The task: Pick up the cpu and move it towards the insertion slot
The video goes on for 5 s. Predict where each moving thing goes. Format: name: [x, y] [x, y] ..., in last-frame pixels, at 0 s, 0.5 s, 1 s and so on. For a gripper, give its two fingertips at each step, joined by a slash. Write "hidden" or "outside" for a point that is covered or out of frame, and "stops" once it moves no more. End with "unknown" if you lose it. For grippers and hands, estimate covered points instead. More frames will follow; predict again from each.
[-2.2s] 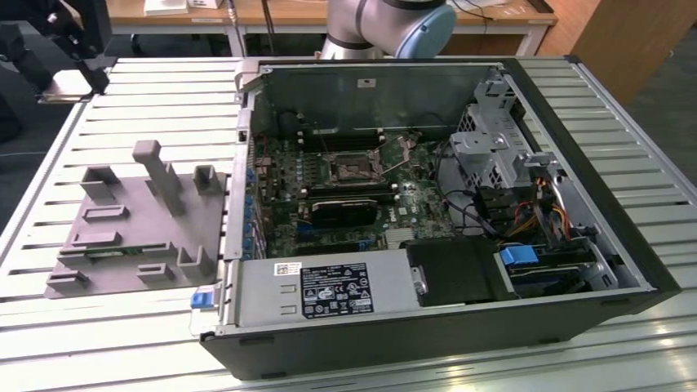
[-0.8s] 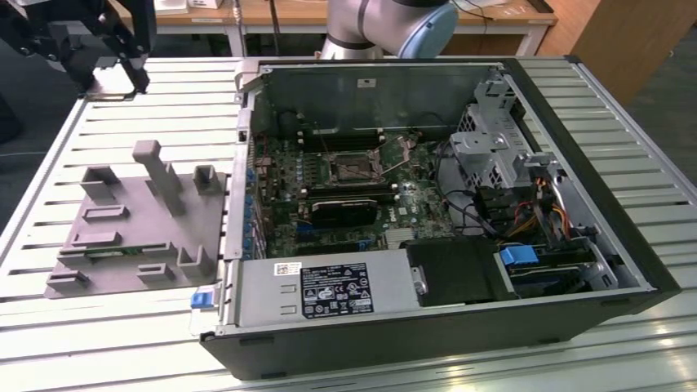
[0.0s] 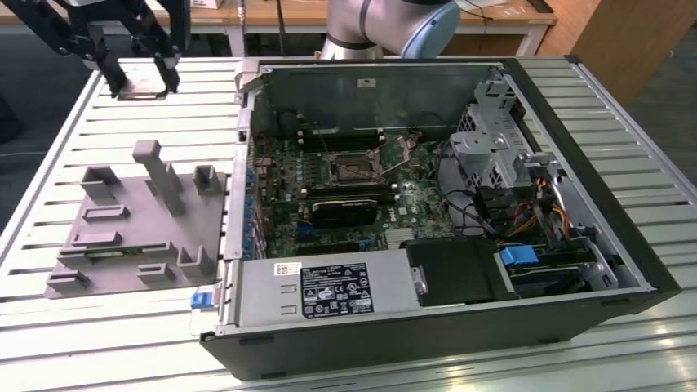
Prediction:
silver square CPU: [143, 83] [161, 83] [179, 83] [197, 82] [219, 82] [236, 82] [255, 81] [278, 81] [298, 81] [318, 79] [334, 80]
black two-finger gripper: [117, 91]/[173, 88] [135, 92]/[191, 88] [152, 93]/[208, 88] [170, 92]/[225, 88] [192, 91]/[246, 88] [209, 91]/[262, 88] [228, 91]/[281, 88] [252, 91]/[304, 88] [272, 90]/[324, 88] [293, 89]/[343, 87] [310, 90]/[359, 88]

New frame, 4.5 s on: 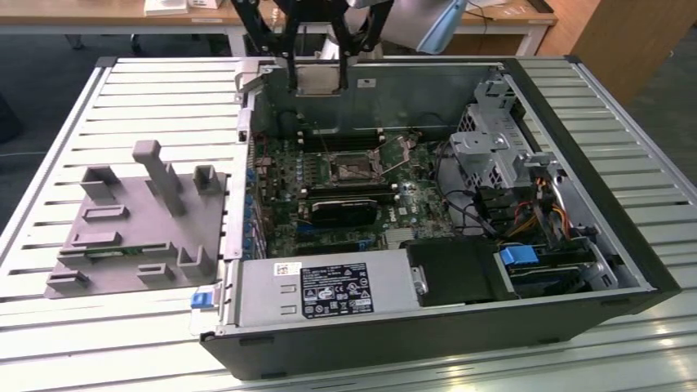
silver square CPU: [318, 79] [334, 80] [348, 81] [354, 82] [358, 84] stops
black two-finger gripper: [293, 89]/[343, 87] [310, 90]/[359, 88] [325, 91]/[373, 89] [330, 92]/[378, 90] [335, 94]/[382, 91] [339, 95]/[385, 93] stops

